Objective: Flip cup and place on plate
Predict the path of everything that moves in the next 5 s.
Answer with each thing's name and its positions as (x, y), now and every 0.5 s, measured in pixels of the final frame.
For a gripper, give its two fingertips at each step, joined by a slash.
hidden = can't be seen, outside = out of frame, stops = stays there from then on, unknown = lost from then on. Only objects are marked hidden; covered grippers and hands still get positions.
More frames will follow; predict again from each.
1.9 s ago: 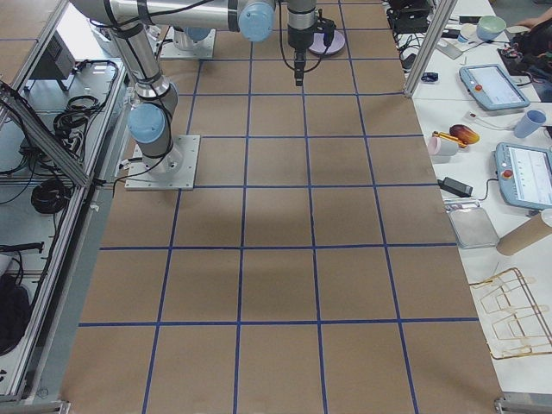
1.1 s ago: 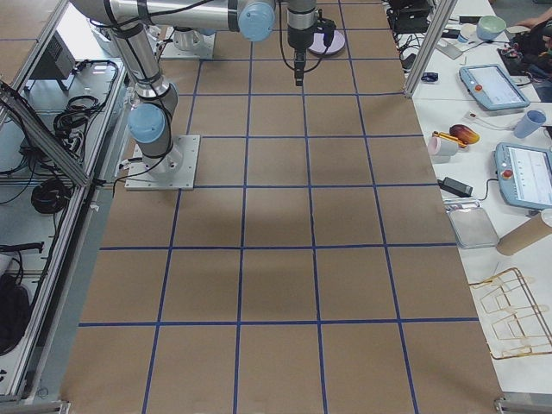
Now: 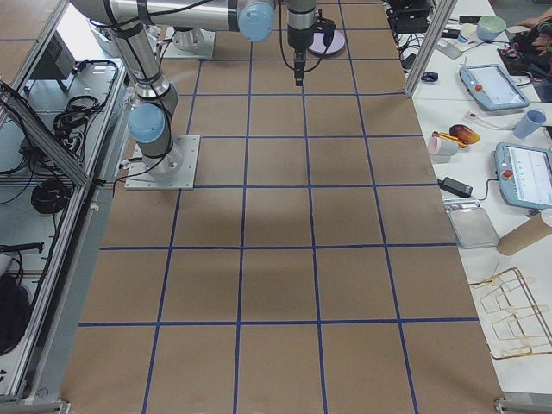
robot's left gripper: outside outside outside outside (259, 4)/outside (258, 5)/outside (258, 8)/outside (257, 12)/(256, 0) (257, 14)/(256, 2) stops

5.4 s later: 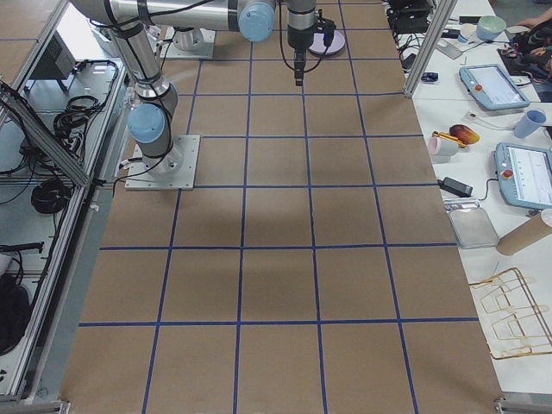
robot's left gripper: (257, 13)/(257, 9) (258, 11)/(258, 10) (258, 11)/(258, 9) (261, 8)/(260, 6) (262, 5)/(262, 3) (266, 0)/outside outside outside outside (299, 5)/(299, 5) (308, 12)/(307, 13)

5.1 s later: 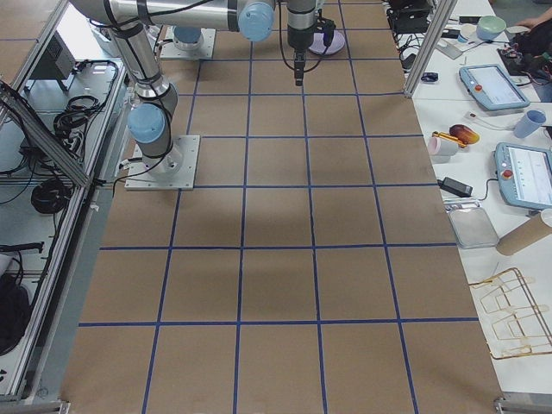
light blue cup: (318, 3) (318, 15) (318, 27) (318, 36) stops
robot's left gripper: (310, 15)/(310, 15) (315, 27)/(315, 27) (316, 34)/(316, 35) (315, 40)/(314, 41) (313, 42)/(313, 43) (313, 43)/(313, 43) (313, 41)/(311, 46) (314, 32)/(311, 42) (309, 18)/(305, 28) outside/(298, 1) outside

